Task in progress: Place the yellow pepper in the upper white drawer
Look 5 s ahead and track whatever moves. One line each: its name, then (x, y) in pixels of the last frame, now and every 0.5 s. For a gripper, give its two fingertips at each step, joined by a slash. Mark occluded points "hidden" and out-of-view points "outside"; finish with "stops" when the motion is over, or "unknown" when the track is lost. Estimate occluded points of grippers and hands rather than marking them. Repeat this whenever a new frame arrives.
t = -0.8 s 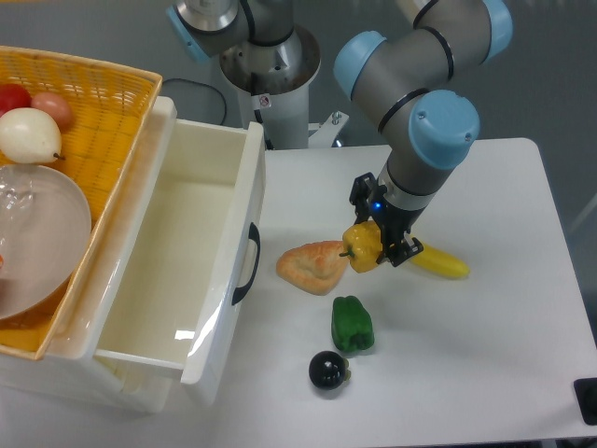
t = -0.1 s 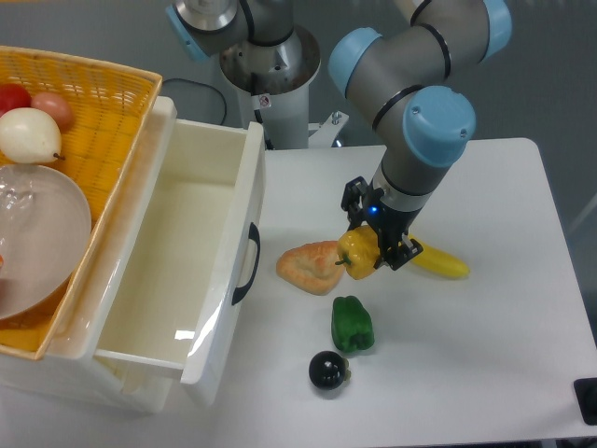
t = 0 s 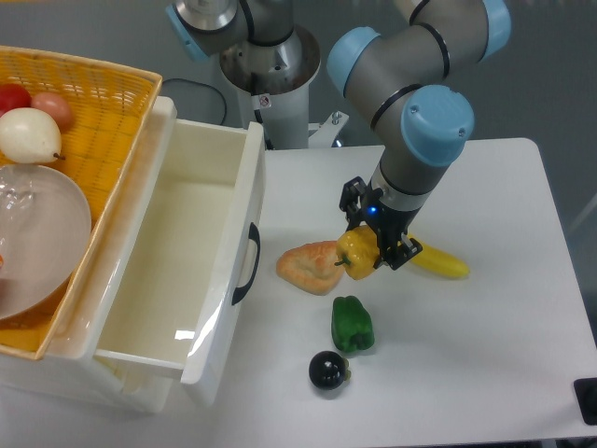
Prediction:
yellow bell pepper: (358, 252) (354, 232) (348, 199) (320, 188) (292, 178) (260, 171) (234, 169) (221, 171) (199, 195) (179, 216) (168, 223)
gripper: (363, 250)/(361, 247) (361, 236)/(358, 233) (349, 200)/(345, 198) (337, 179)/(333, 177) (304, 171)/(299, 169) (254, 173)/(249, 171) (237, 165)/(232, 162) (226, 172)/(216, 168) (247, 183)/(189, 153) (241, 183)/(183, 153) (273, 212)/(216, 181)

